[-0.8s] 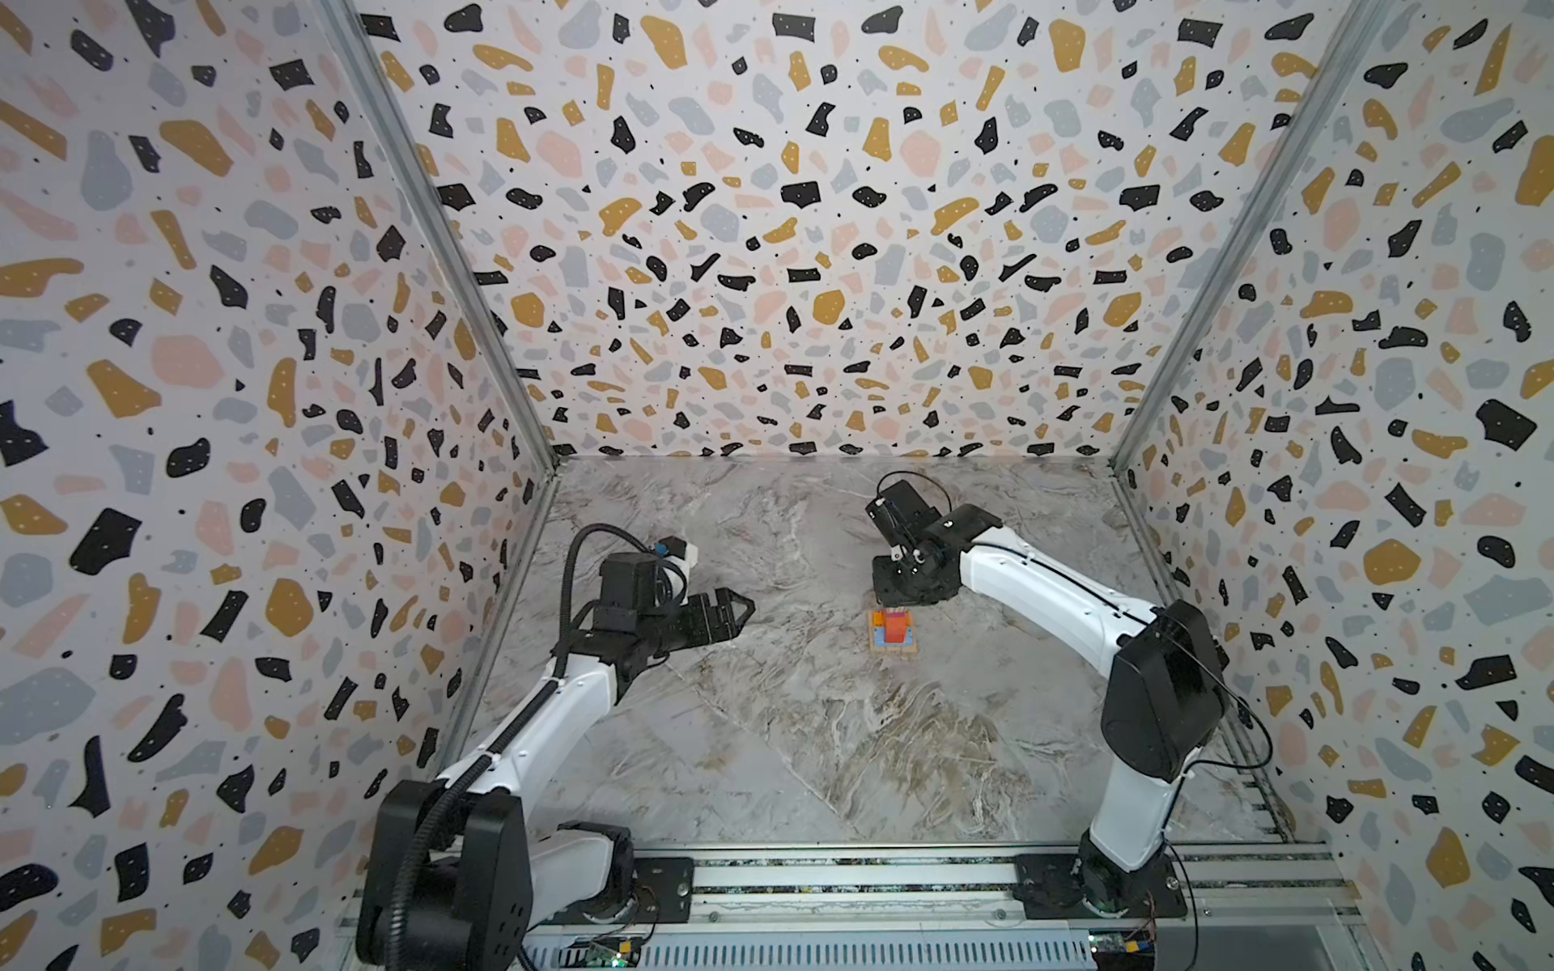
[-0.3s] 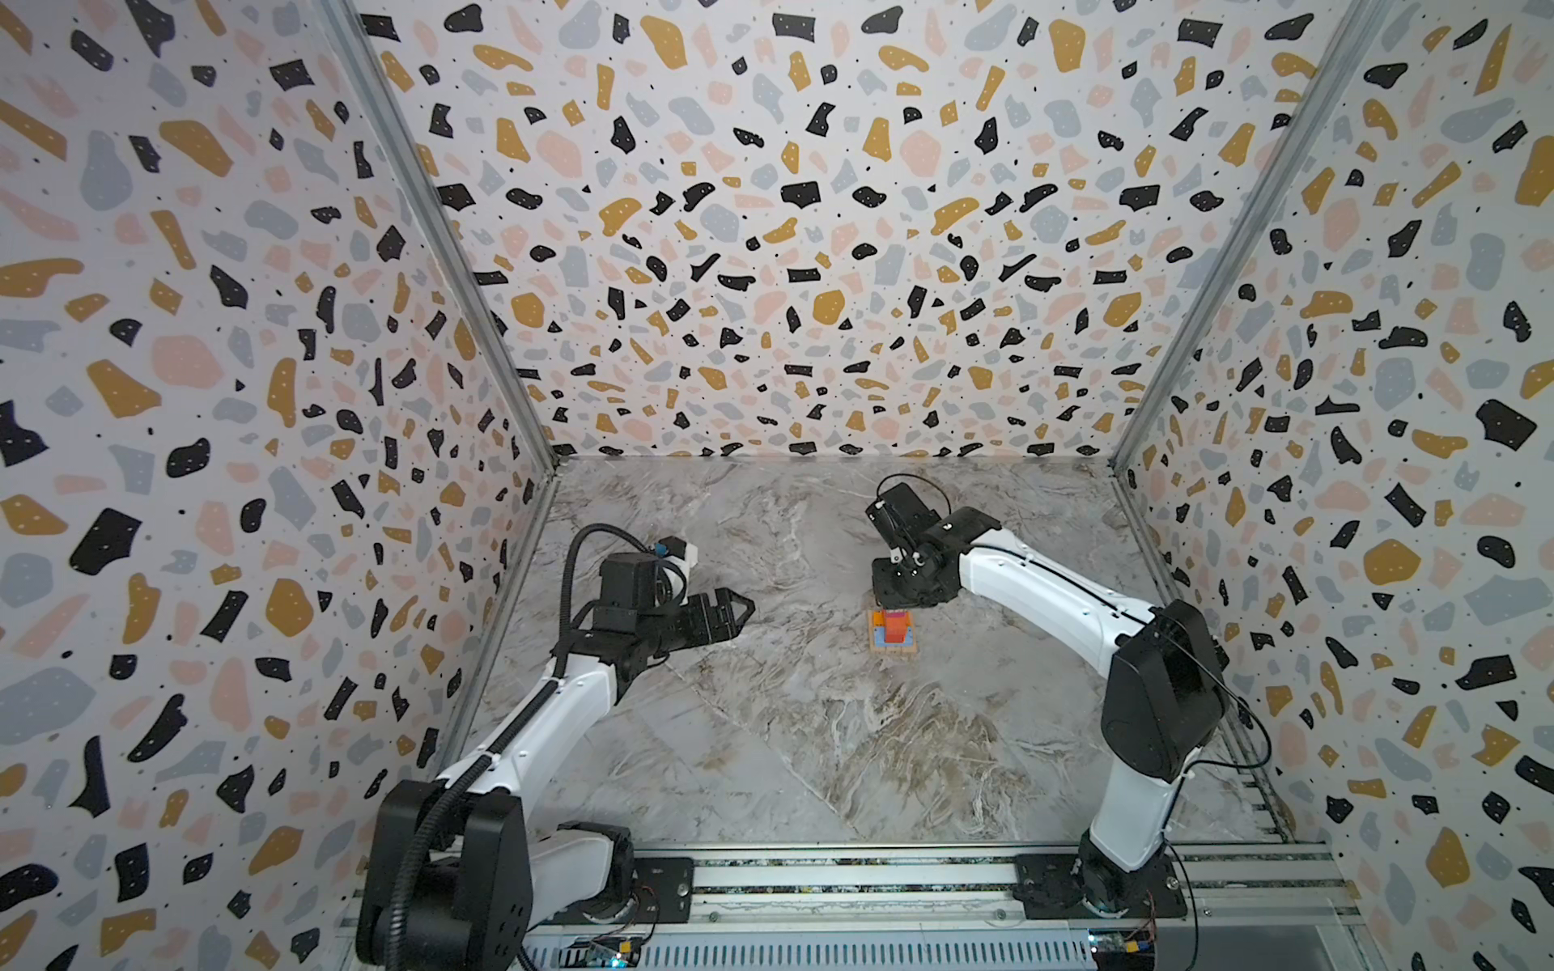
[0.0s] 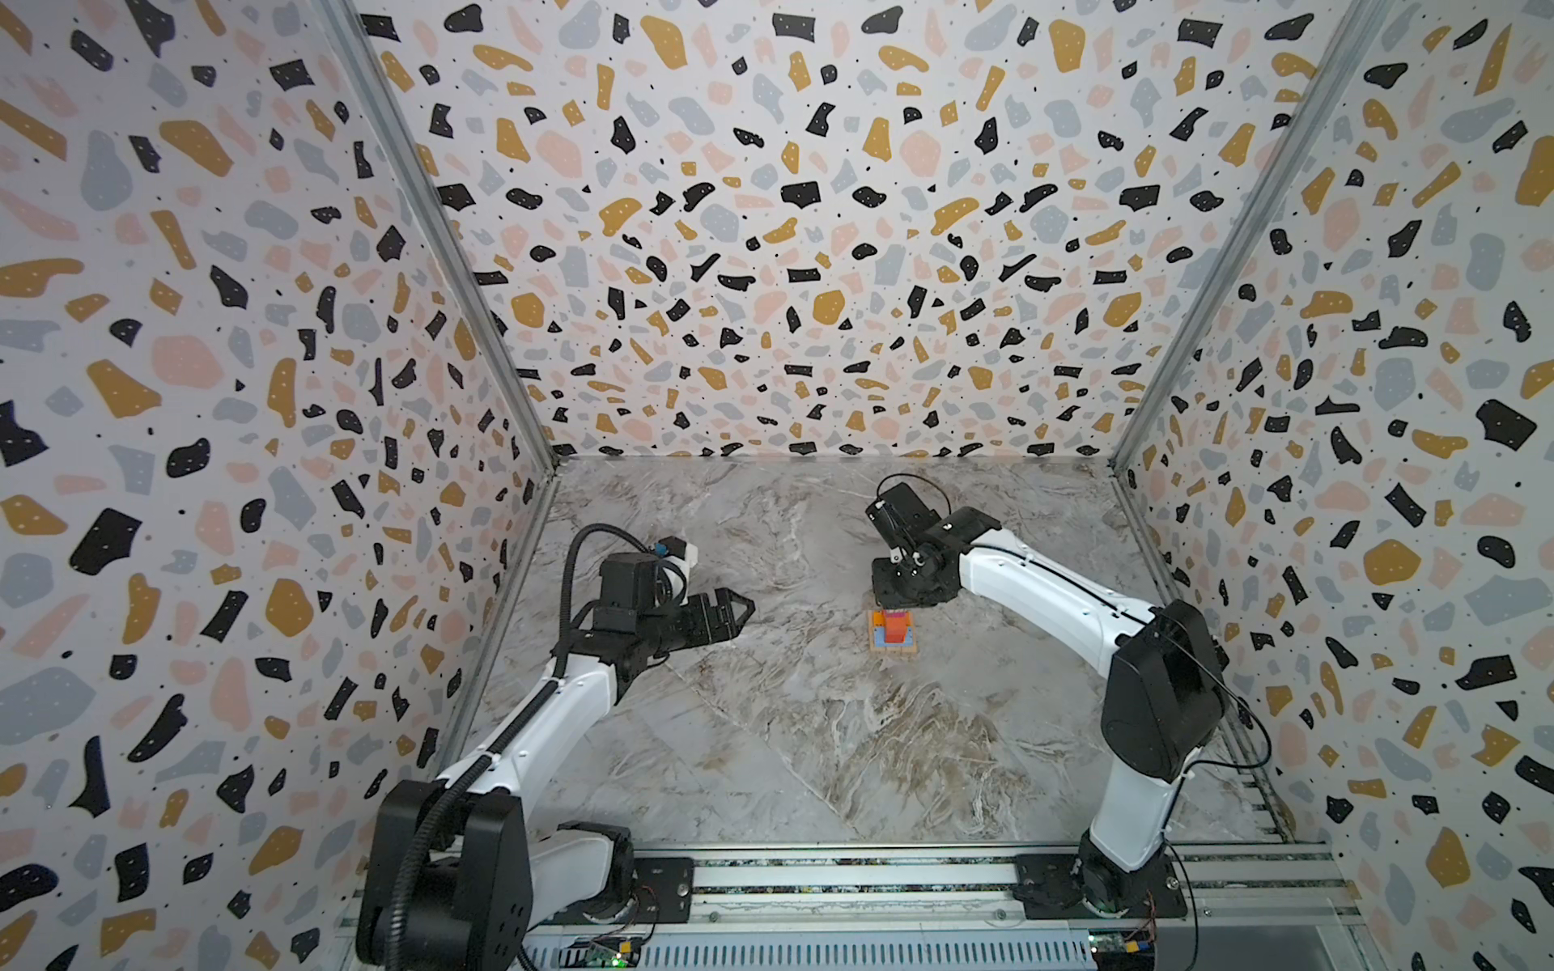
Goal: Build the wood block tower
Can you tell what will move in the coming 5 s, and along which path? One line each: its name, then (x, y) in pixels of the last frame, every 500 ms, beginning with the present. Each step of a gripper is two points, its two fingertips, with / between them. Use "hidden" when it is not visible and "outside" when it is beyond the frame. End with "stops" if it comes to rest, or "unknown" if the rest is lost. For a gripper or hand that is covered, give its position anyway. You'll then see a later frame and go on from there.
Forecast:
left gripper: (753, 607)/(743, 597) (753, 607)/(743, 597) (753, 607)/(743, 597) (753, 607)/(743, 597) (753, 607)/(743, 597) (753, 607)/(743, 597) (752, 607)/(741, 596) (734, 592)/(715, 585) (704, 581)/(671, 581) (680, 610)/(635, 611) (660, 603)/(592, 610)
right gripper: (884, 600)/(908, 600) (884, 600)/(908, 600) (884, 600)/(908, 600) (884, 600)/(908, 600) (884, 600)/(908, 600) (882, 600)/(909, 600) (886, 581)/(916, 580) (936, 572)/(968, 570) (997, 596)/(1032, 594) (1011, 610)/(1058, 610) (1015, 610)/(1077, 610)

